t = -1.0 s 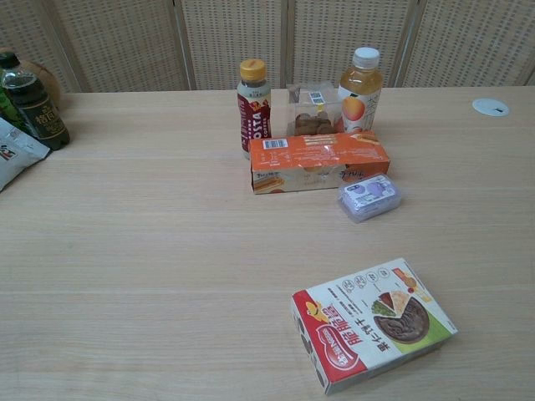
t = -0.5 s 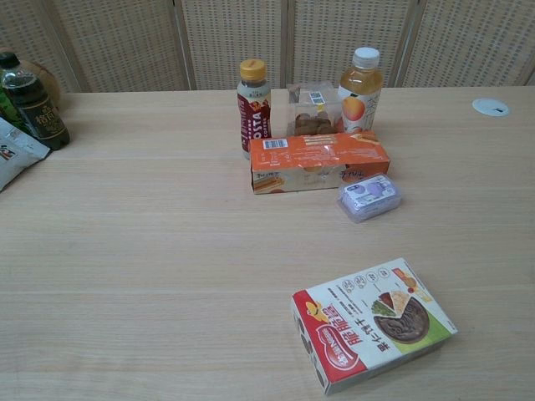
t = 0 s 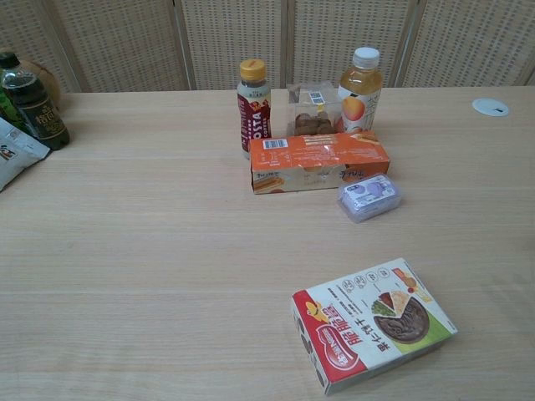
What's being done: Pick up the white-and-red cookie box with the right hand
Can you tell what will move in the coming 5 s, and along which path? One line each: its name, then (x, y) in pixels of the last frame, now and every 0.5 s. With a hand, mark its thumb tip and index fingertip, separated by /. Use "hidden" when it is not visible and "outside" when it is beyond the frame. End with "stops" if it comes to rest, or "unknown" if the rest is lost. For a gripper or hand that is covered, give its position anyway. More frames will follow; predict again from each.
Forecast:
white-and-red cookie box: (370, 324) (370, 324) (370, 324) (370, 324) (370, 324) (370, 324) (367, 319) (370, 314) (358, 267) (319, 150) (288, 75)
right robot hand: outside (525, 354)/(456, 236) (491, 371)/(391, 251) (443, 390)/(341, 272) (408, 363)/(316, 254) (398, 375)/(309, 268) (383, 364)/(314, 262) (367, 365)/(333, 286) (359, 318)/(320, 232) (327, 192)/(275, 105) (289, 113)/(239, 23)

